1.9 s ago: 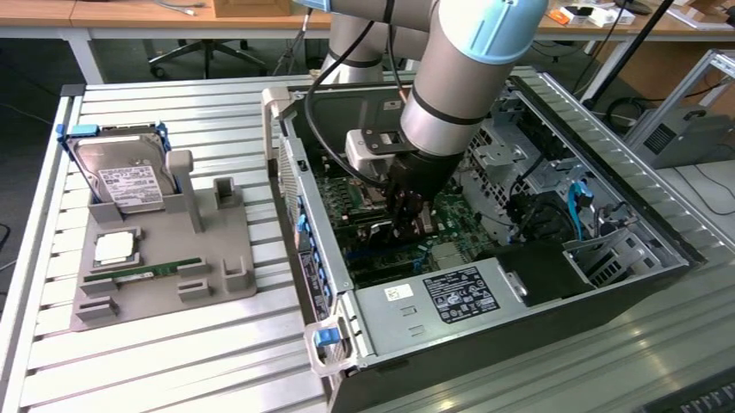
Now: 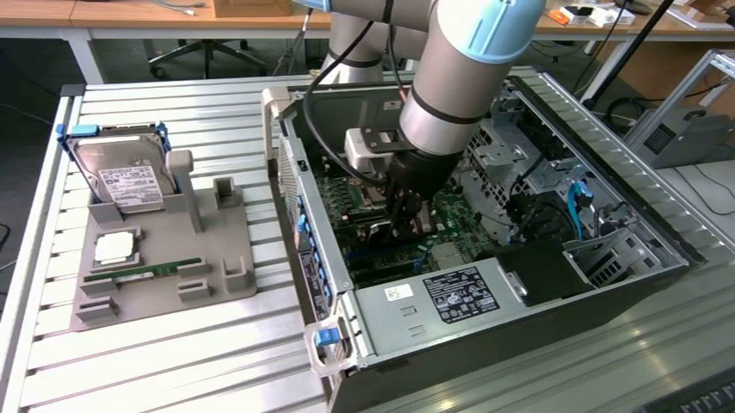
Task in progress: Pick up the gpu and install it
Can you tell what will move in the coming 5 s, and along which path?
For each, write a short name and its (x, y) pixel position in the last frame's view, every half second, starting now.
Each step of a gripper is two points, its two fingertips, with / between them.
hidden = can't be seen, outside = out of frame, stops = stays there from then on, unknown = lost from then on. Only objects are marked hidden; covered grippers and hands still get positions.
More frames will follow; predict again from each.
gripper: (386, 225)/(390, 236) (386, 225)/(390, 236) (386, 225)/(390, 236) (386, 224)/(390, 237) (386, 221)/(391, 236) (389, 213)/(394, 229) (393, 198)/(399, 213) (398, 182)/(404, 198) stops

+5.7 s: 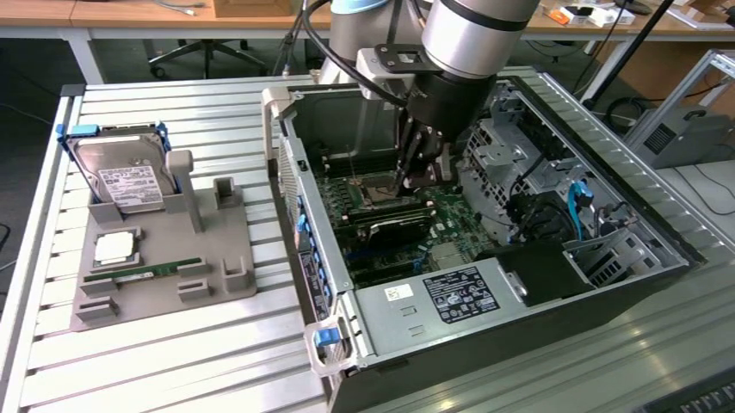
gripper: (400, 186)/(403, 193) (401, 189)/(401, 190) (401, 189)/(401, 190) (401, 191)/(401, 192) (397, 196)/(397, 197) (394, 202)/(394, 202) (390, 206)/(391, 207) (388, 209)/(388, 210) (385, 208)/(385, 209) (381, 210)/(382, 210) (379, 212)/(379, 213)

